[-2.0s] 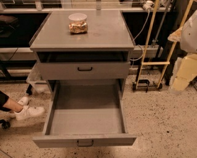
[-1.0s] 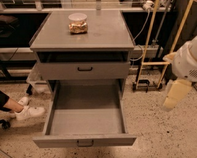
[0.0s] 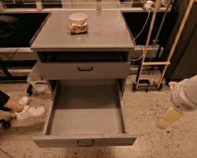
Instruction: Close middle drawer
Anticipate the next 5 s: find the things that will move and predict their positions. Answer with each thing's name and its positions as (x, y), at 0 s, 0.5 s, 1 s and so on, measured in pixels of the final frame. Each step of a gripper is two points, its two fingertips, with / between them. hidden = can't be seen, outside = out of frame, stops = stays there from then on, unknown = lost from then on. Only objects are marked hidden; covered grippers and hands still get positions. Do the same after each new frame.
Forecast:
robot gripper: (169, 83)/(159, 127) (162, 87)/(158, 134) (147, 100)/(152, 146) (133, 113)/(145, 156) (130, 119)/(144, 157) (130, 123)/(144, 157) (129, 138)/(144, 157) (128, 138)/(142, 157) (125, 141)/(138, 157) (122, 143)/(134, 157) (119, 143)/(131, 157)

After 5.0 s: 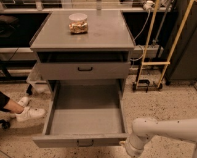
gray drawer with black handle: (86, 110) (86, 107) (86, 103) (86, 96) (87, 90) (87, 89) (87, 85) (88, 78) (88, 76) stops
robot gripper: (119, 143)/(131, 157) (111, 138)/(121, 157) (107, 131)/(115, 156) (106, 127)/(113, 153) (105, 123)/(111, 150) (105, 112)/(109, 135) (104, 102)/(106, 126) (103, 95)/(104, 117) (103, 92)/(103, 114) (109, 91)/(108, 114) (126, 87)/(116, 114)

